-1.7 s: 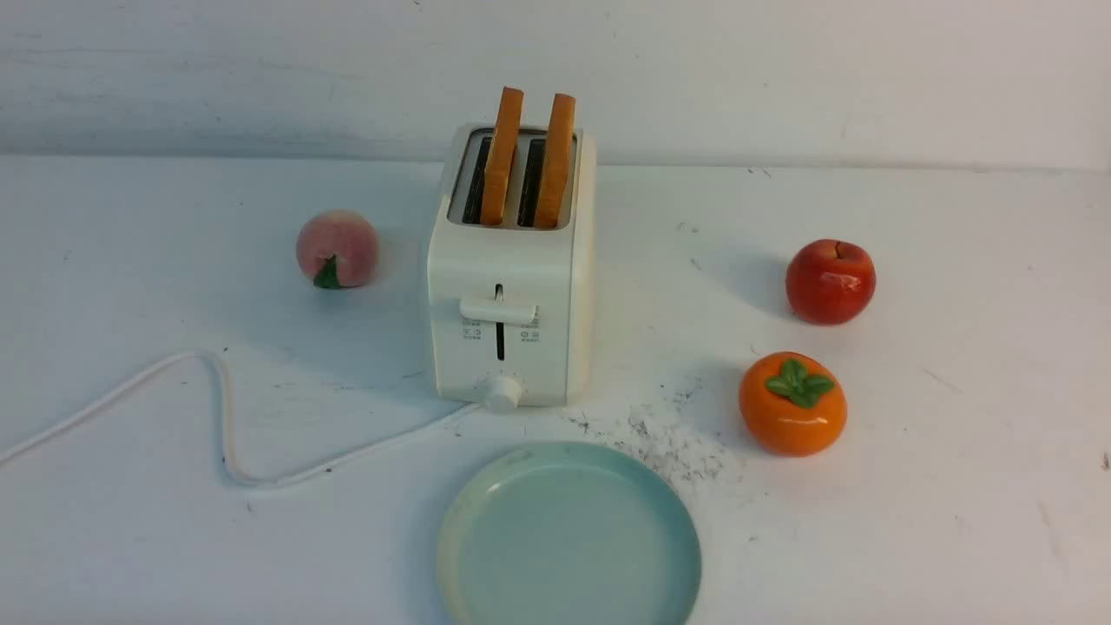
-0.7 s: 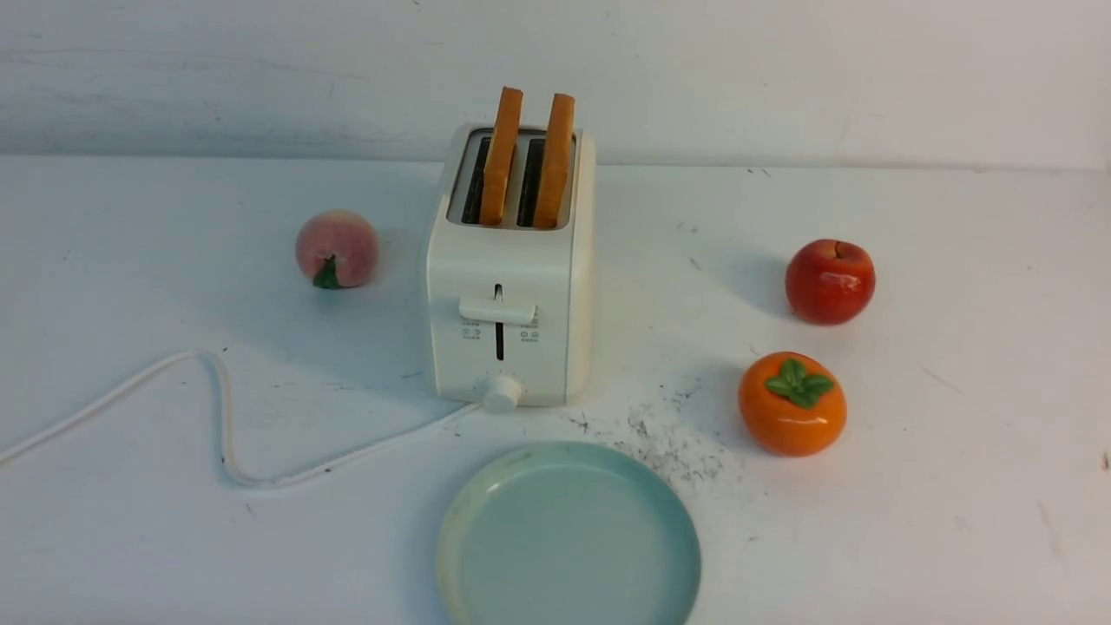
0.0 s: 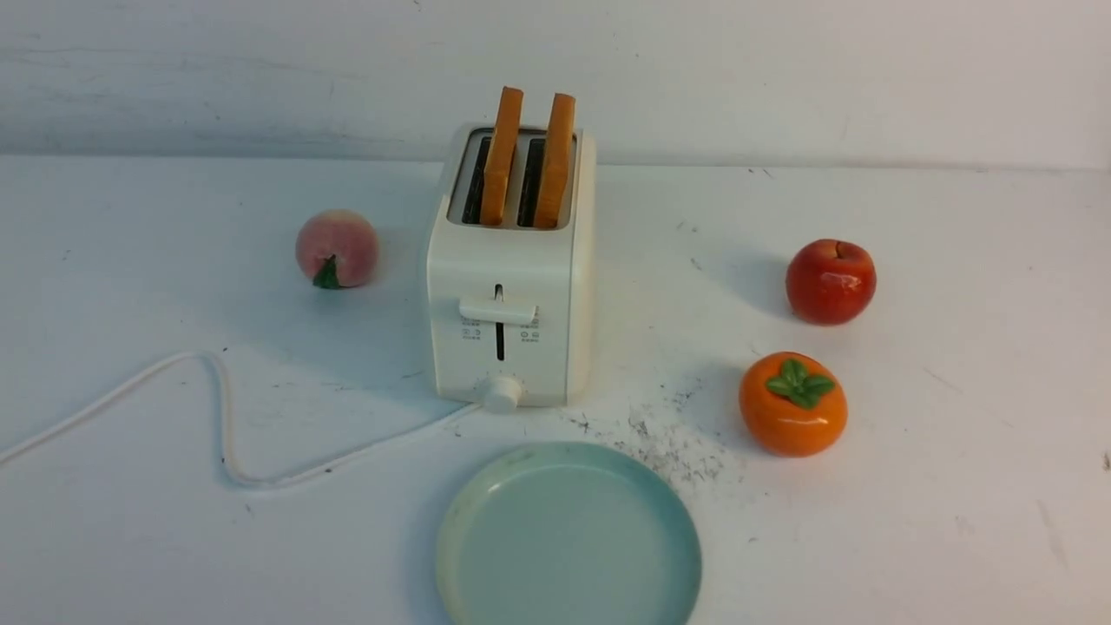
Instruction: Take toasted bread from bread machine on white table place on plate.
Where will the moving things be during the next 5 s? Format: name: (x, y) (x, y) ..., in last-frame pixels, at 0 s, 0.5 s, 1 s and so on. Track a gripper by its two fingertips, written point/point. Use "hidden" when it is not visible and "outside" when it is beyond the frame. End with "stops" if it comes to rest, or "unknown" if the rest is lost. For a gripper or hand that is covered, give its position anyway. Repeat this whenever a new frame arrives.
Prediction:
toast slice: (502, 175) (502, 175) (502, 175) (502, 175) (502, 175) (500, 156) (491, 57) (494, 103) (550, 352) (589, 494) (596, 513)
robot's left gripper: outside outside (249, 231)/(249, 231) (432, 127)/(441, 125) (494, 143)/(551, 141) (504, 160)/(531, 159) (493, 54)/(504, 54) outside (507, 350)/(519, 345) (515, 411)/(524, 404) (567, 456)/(577, 451)
robot's right gripper: outside outside (1065, 477)/(1067, 477) (1042, 487)/(1046, 488) (1031, 472)/(1036, 473) (1025, 470)/(1033, 472) (1022, 471)/(1032, 472) (1020, 470)/(1033, 473) (1018, 485)/(1033, 487) stops

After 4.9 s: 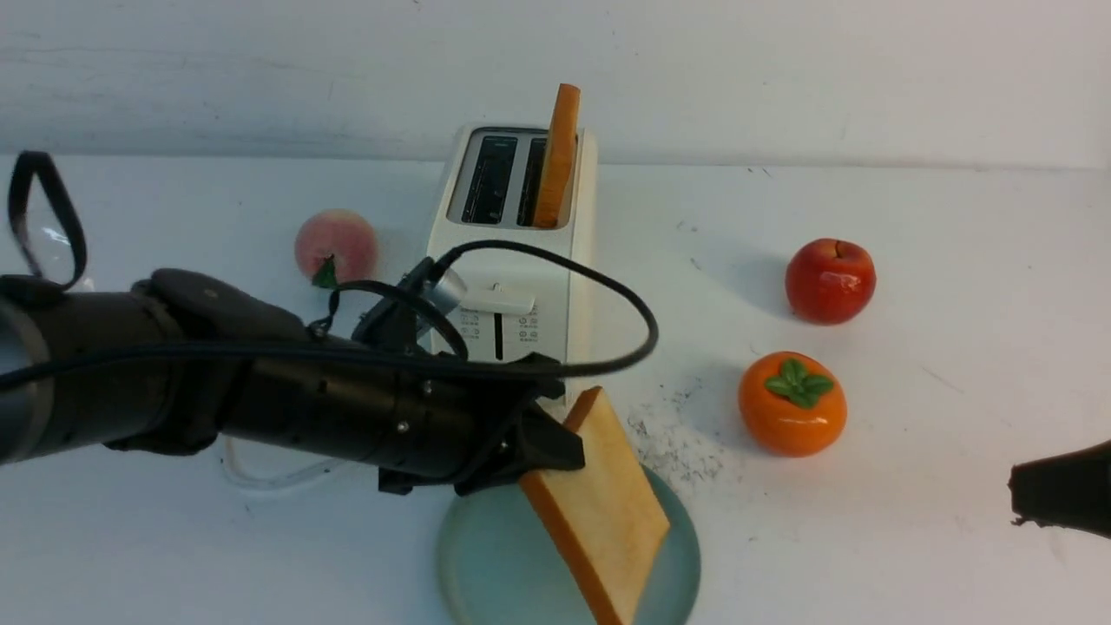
toast slice: (595, 510) (597, 525) (599, 539) (601, 550) stops
toast slice: (557, 174) (557, 174) (557, 174) (557, 174) (557, 174) (557, 174) (557, 174) (560, 152) (604, 91) (741, 268) (627, 470)
light green plate: (569, 549) (584, 548) (598, 547) (609, 547) stops
robot's left gripper: (568, 461)/(578, 455) (562, 472)/(572, 466) (548, 523)/(594, 498) (511, 497)/(561, 493) (370, 427)/(370, 427) (97, 317)/(97, 317) outside outside outside outside outside
robot's right gripper: (1016, 492)/(1034, 494) (1016, 492)/(1037, 495) (1015, 491)/(1038, 495) (1014, 491)/(1039, 495) (1009, 343)/(1026, 345) (694, 234)/(707, 234) (541, 127)/(607, 139) (550, 153)/(577, 159) outside (772, 188)/(785, 189) (638, 424)/(648, 425)

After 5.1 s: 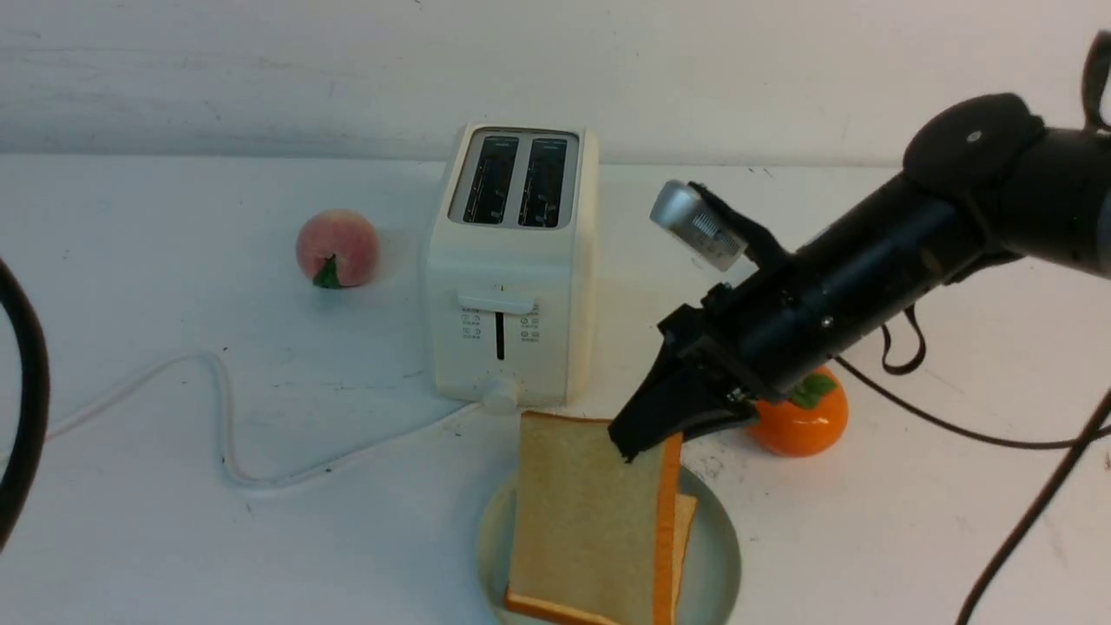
robot's right gripper: (620, 439)/(630, 441) (626, 468)/(636, 470) (643, 454)/(654, 454) (625, 445)/(672, 445) (632, 410)/(683, 404) (798, 229)/(799, 229) outside outside outside stops

